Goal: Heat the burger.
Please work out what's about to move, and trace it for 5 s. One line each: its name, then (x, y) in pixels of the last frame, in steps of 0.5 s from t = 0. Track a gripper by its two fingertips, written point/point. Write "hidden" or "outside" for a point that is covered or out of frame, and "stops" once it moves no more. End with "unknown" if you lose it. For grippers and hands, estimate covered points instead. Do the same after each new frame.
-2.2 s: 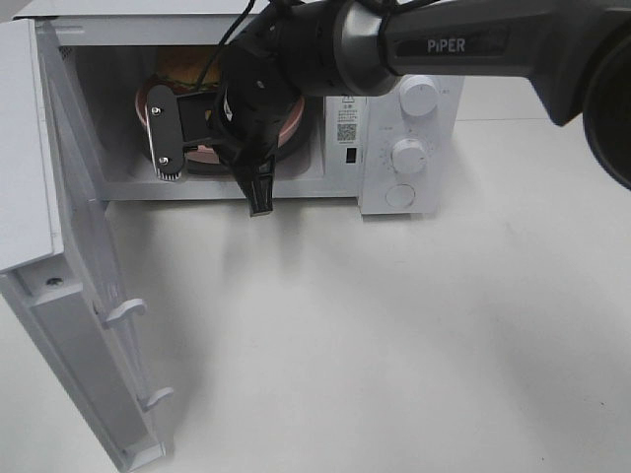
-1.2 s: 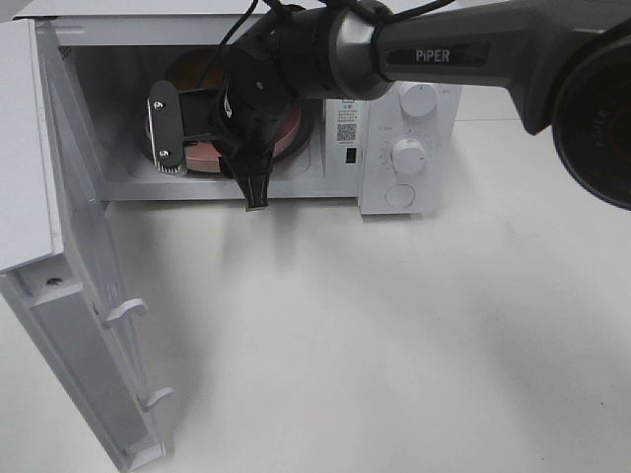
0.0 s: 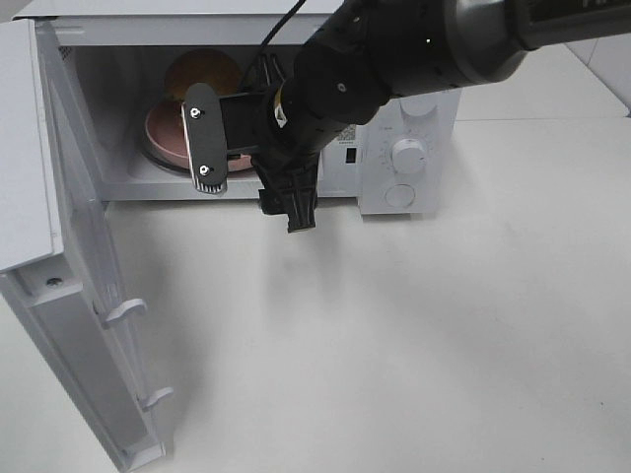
right gripper: (266, 123)/(268, 206) (297, 141)/(299, 226) (341, 181)/(340, 262) (396, 240)/(398, 272) (509, 252)/(513, 301) (578, 266)/(592, 288) outside outside outside outside outside

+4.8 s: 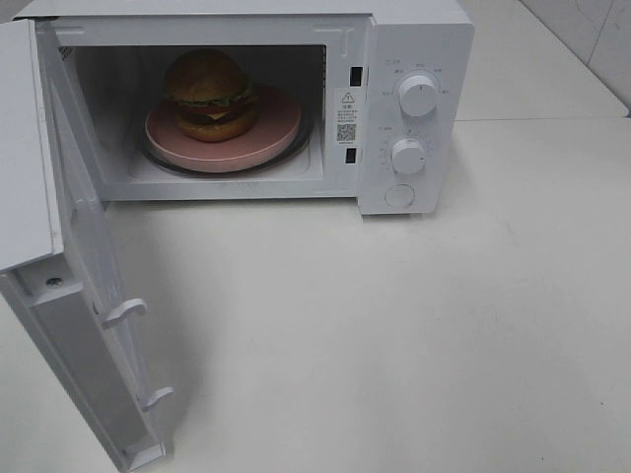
white microwave door: (71, 241) (71, 241) (71, 241) (71, 241) (71, 241) (71, 241) (71, 241) (71, 241) (82, 237) (138, 211) (181, 176)
left gripper: outside outside outside outside outside outside outside outside outside (69, 165)/(75, 175) (116, 127)/(122, 138)

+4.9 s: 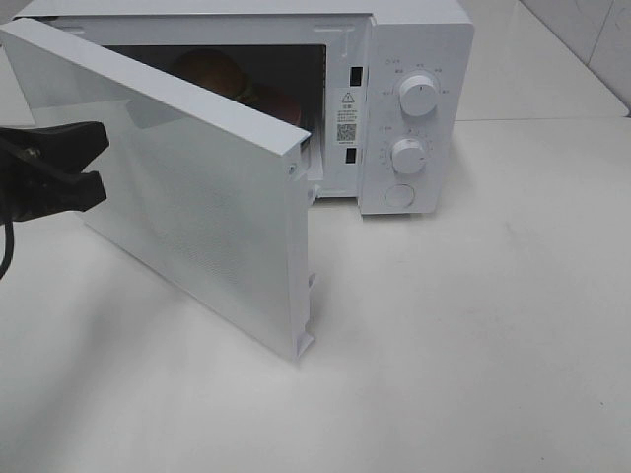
white microwave door: (177, 181) (194, 157) (197, 144) (200, 132) (201, 123) stops
left gripper: (100, 127)/(106, 138) (181, 128)/(187, 138) (224, 110)/(230, 118) (266, 91)/(273, 99) (295, 81)/(303, 87) (288, 88)/(300, 97) (244, 133)/(282, 147) (185, 225)/(271, 243) (89, 275)/(197, 292) (7, 284)/(71, 296) outside

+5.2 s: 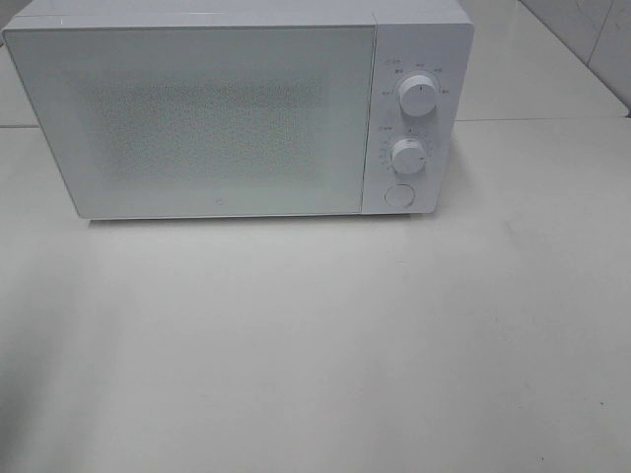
right gripper: outside outside outside outside outside outside outside (564, 105)/(571, 91) (560, 126)/(569, 111) (525, 155)/(576, 147) (467, 177)/(556, 176)

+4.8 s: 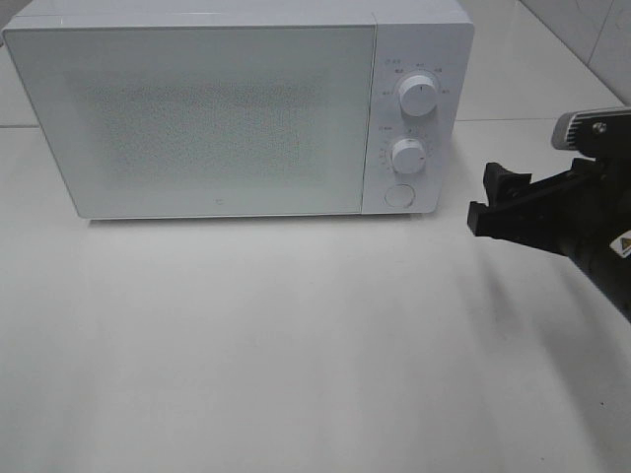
right gripper: (491, 169)/(577, 166) (441, 186)/(533, 187) (417, 190)/(513, 194) (406, 152)/(492, 156) (379, 151)/(457, 154) (371, 150)/(447, 153) (368, 152)/(443, 154) (368, 154)/(440, 156) (376, 152)/(434, 155) (385, 151)/(427, 154) (388, 150)/(426, 155)

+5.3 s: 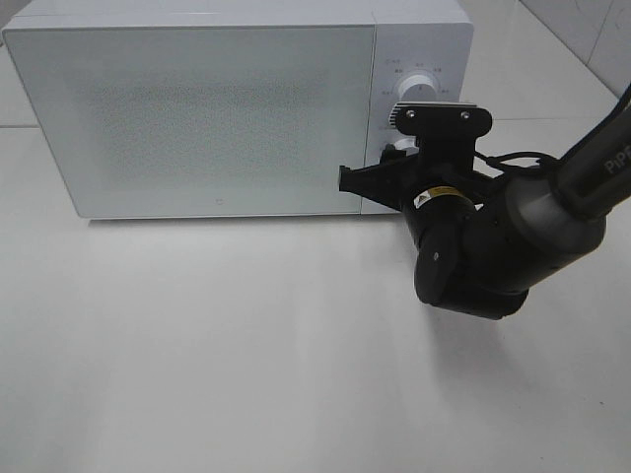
right gripper: (389, 150)/(425, 157) (396, 145)/(420, 166) (408, 140)/(408, 170) (411, 140)/(404, 170) (410, 139)/(404, 173) (408, 138)/(404, 175) (393, 148)/(407, 202) (379, 158)/(409, 229) (364, 168)/(412, 256) (413, 213)/(448, 240) (462, 258)/(484, 224)

